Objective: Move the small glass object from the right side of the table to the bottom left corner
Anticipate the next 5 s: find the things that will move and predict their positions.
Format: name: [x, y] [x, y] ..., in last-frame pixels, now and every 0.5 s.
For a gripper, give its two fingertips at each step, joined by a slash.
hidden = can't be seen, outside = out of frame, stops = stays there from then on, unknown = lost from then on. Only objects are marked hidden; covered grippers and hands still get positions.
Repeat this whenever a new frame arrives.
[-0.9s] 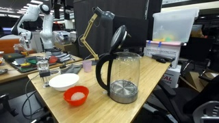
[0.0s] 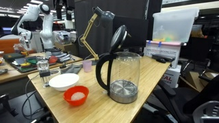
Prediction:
gripper: [70, 20]/[61, 19] [89, 35]/[82, 34] [96, 44]/[91, 44] [94, 48]/[91, 47] [91, 60]/[92, 57] [91, 63]/[92, 59] [92, 67]/[93, 63] [99, 73]/[101, 69] [100, 75]/[101, 71] [100, 76]/[101, 74] [99, 75]/[100, 73]

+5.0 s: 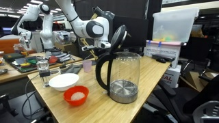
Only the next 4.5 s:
small clear glass: [98, 73] [93, 64] [79, 54] [68, 54] [57, 53] [49, 55] [41, 62] [44, 70] [45, 72] [46, 72]
gripper: [99, 75]/[100, 73] [94, 65]/[93, 63] [81, 54]/[79, 53] [62, 55]/[59, 55] [61, 56]/[57, 56] [55, 57]/[51, 57] [46, 64]/[42, 63] [47, 71]/[43, 69] [51, 71]/[45, 69] [54, 65]/[45, 62]

